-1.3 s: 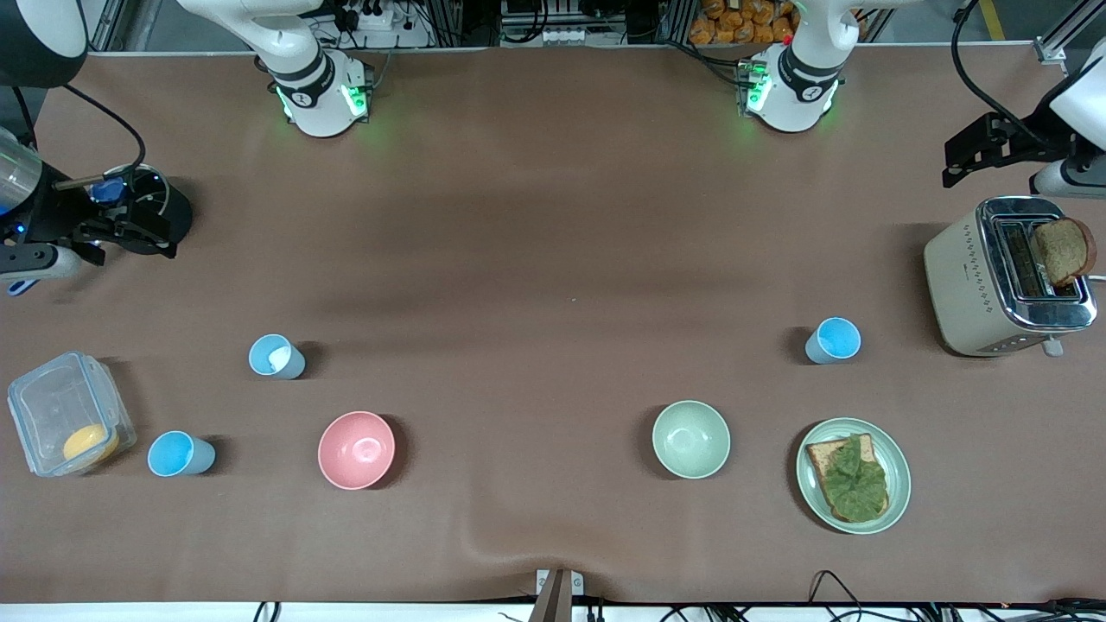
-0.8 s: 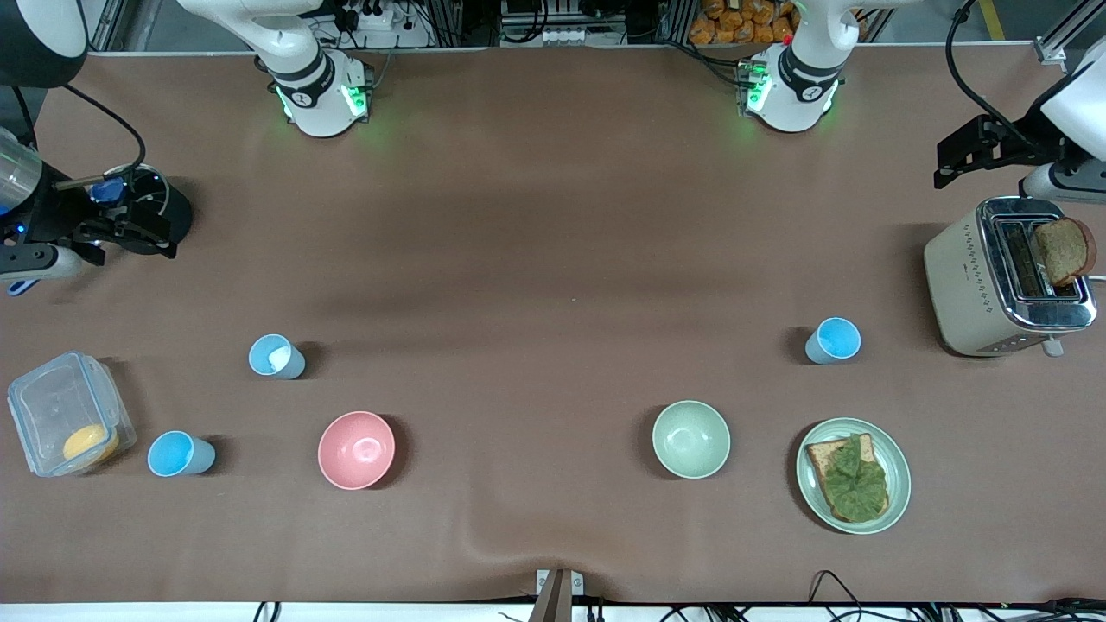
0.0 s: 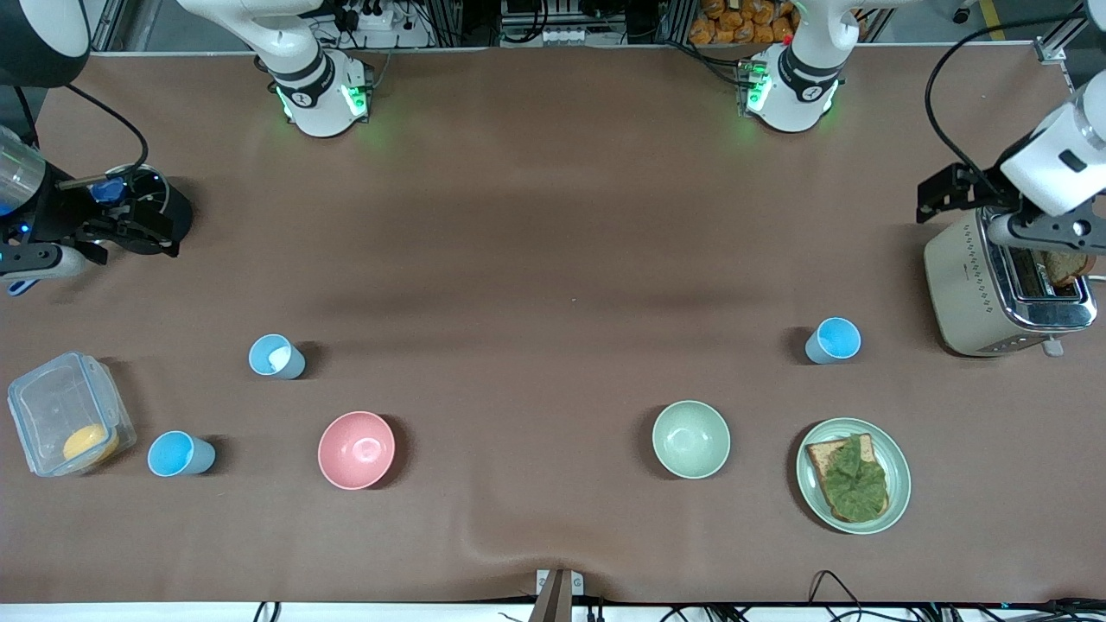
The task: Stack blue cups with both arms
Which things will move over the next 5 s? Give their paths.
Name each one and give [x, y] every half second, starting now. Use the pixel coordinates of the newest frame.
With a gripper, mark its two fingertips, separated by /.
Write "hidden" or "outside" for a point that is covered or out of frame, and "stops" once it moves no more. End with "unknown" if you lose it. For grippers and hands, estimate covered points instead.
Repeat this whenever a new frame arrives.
robot's left gripper: [920, 219]/[991, 227] [923, 262]/[992, 268] [938, 269]/[1006, 271] [935, 296]/[991, 293] [855, 326]/[905, 319] [849, 335]/[896, 327] [828, 343]/[872, 336] [833, 346]/[856, 340] [843, 344]/[845, 343] stops
robot's right gripper: [110, 258]/[176, 251] [173, 269]/[235, 259] [250, 320]/[307, 313] [265, 351]/[316, 345] [265, 363]/[313, 355] [287, 365]/[299, 362] [300, 356]/[302, 355] [404, 308]/[405, 308] [511, 283]/[512, 283] [539, 287]/[540, 287] [551, 289]/[554, 290]

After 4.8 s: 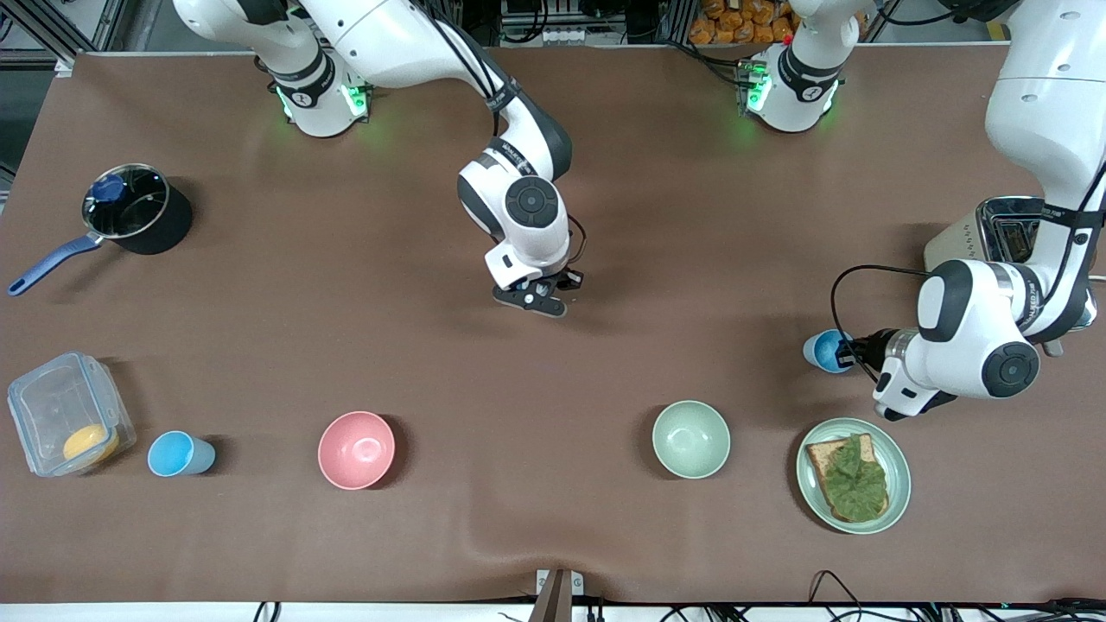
blue cup: [829, 351] [830, 357] [820, 369] [760, 361] [652, 322] [578, 291] [551, 279] stops
robot's left gripper: [843, 346]/[845, 345] [842, 347]/[844, 346] [850, 368]/[852, 367] [771, 357]/[773, 355] [665, 318]/[667, 316] [591, 286]/[593, 285] [565, 271]/[567, 270] [556, 265]/[560, 264] [546, 278]/[578, 264] [648, 344]/[694, 317] [774, 339]/[832, 318]
robot's right gripper: [549, 287]/[550, 288] [548, 292]/[572, 301] [487, 294]/[536, 307] [317, 322]/[374, 324] [202, 322]/[262, 310] [174, 288]/[236, 275] [124, 295]/[190, 286] [97, 288]/[165, 281] [95, 280]/[162, 274] [102, 277]/[167, 271] [104, 277]/[169, 271]

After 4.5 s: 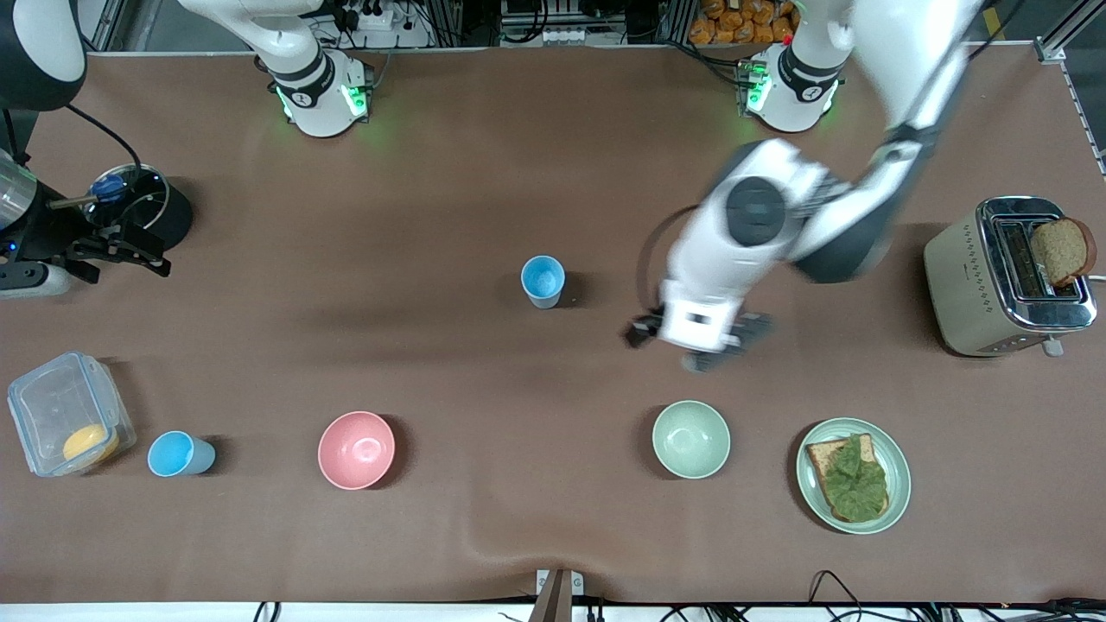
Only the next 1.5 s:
robot's left gripper: [641, 342]/[687, 316] [772, 339]/[829, 319] [862, 280]/[928, 270] [913, 244]/[984, 244]

